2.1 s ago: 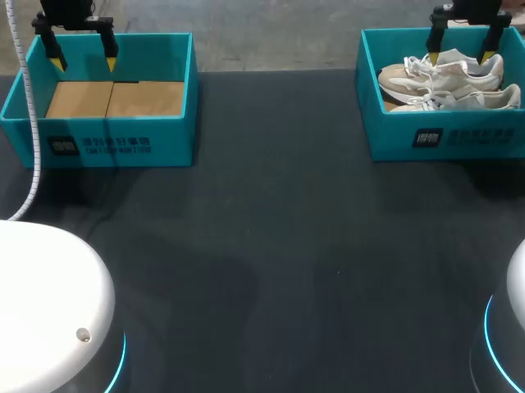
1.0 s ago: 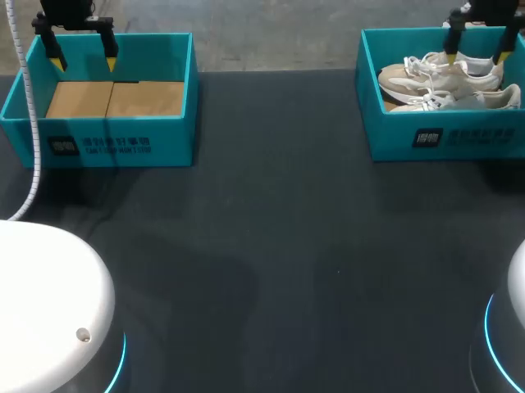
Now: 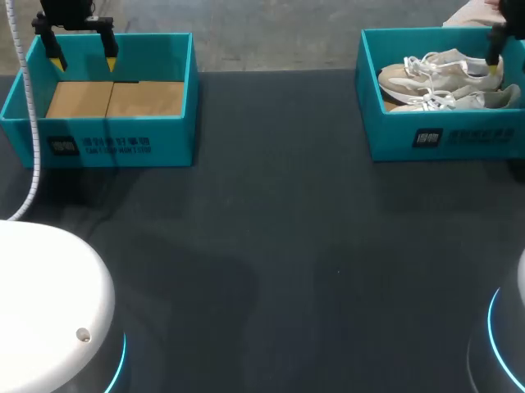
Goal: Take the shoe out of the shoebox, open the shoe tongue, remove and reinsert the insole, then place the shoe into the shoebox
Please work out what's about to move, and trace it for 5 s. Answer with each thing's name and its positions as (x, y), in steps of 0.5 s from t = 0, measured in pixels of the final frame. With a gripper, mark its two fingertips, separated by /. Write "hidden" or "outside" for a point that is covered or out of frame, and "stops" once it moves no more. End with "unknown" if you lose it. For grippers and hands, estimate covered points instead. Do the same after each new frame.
white sneaker: (455, 114) (455, 114) (455, 114) (455, 114) (455, 114) (455, 114) (455, 114) (455, 114) (455, 114) (453, 107) (459, 89)
robot's right gripper: (493, 75)/(523, 72) (500, 87)/outside (502, 92)/outside (501, 99)/(523, 96) (503, 102)/(523, 100) (501, 108)/(523, 106) (500, 112)/(521, 111) (498, 117)/(520, 116) (499, 120)/(517, 120) (505, 116)/(512, 116) (515, 99)/(523, 99)

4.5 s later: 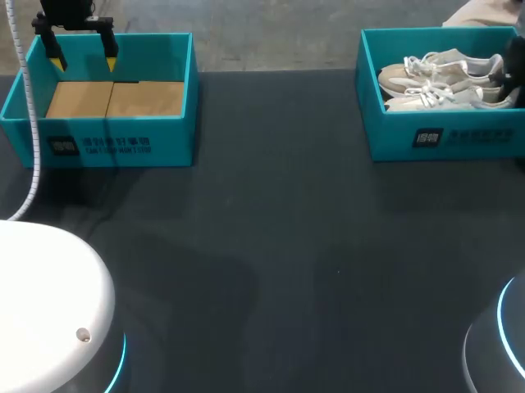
white sneaker: (453, 107) (459, 89) (466, 71) (468, 54) (453, 41) (430, 46) (401, 70) (388, 83) (364, 114) (318, 170) (289, 205)
robot's right gripper: (505, 116)/(512, 116) (515, 99)/(523, 99) outside outside outside (503, 52)/(512, 52) (468, 86)/(478, 86) (469, 88)/(478, 89) (441, 116)/(450, 116) (398, 181)/(407, 182) (369, 212)/(378, 213)

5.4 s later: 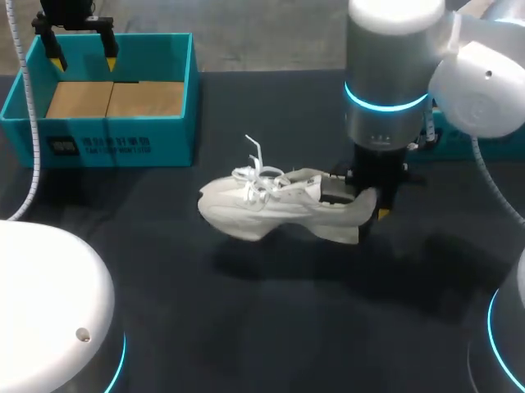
white sneaker: (288, 205) (276, 233) (265, 260) (255, 271) (251, 275) stops
robot's right gripper: (368, 214)/(376, 215) (348, 252)/(356, 253) (341, 266)/(350, 267) (330, 274)/(338, 275) (329, 277)/(337, 277) (328, 280)/(336, 280) (316, 278)/(339, 279) (297, 266)/(344, 271) (310, 242)/(359, 246) (325, 228)/(373, 234) (346, 228)/(390, 227)

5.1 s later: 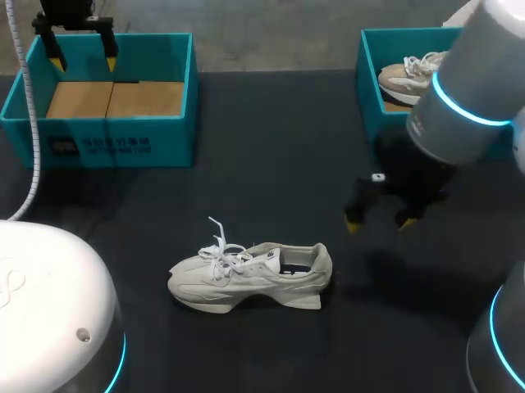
robot's right gripper: (351, 229)/(394, 225) (370, 245)/(397, 226) (400, 257)/(400, 230) (414, 269)/(400, 229) (404, 274)/(395, 232) (412, 291)/(407, 250) (409, 294)/(406, 253) (398, 294)/(395, 254) (393, 296)/(392, 256) (370, 295)/(370, 256) (351, 293)/(351, 255)

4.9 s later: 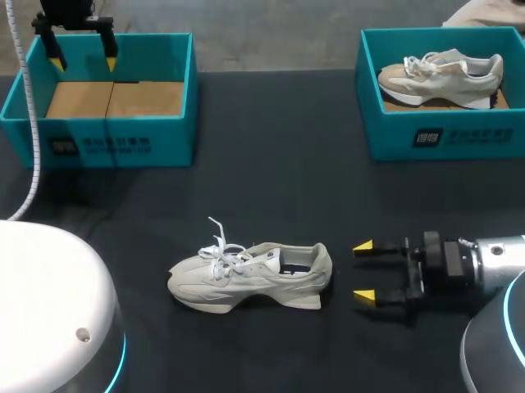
robot's left gripper: (67, 68)/(110, 67) (67, 68)/(110, 67) (67, 68)/(110, 67) (67, 68)/(110, 67) (67, 68)/(110, 67) (67, 68)/(110, 67) (67, 68)/(110, 67) (67, 68)/(110, 67) (67, 68)/(110, 67) (67, 68)/(110, 67) (85, 75)/(130, 73)
robot's right gripper: (355, 293)/(355, 256) (335, 295)/(335, 257) (320, 291)/(319, 253) (313, 292)/(312, 254) (309, 298)/(310, 258) (302, 295)/(302, 257) (295, 298)/(296, 259) (293, 300)/(293, 261) (294, 297)/(294, 264) stops

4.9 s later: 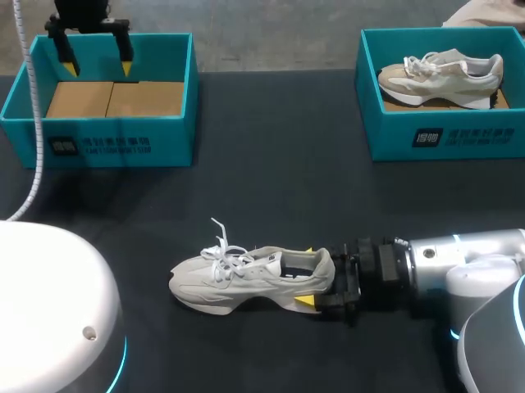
robot's left gripper: (81, 73)/(125, 72) (109, 98)/(155, 95) (117, 105)/(164, 101) (142, 137)/(192, 134) (176, 190)/(229, 188) (197, 205)/(249, 205) (215, 224)/(266, 226) (238, 240)/(288, 248) (246, 249)/(293, 260) (243, 255)/(287, 268) (237, 256)/(281, 268)

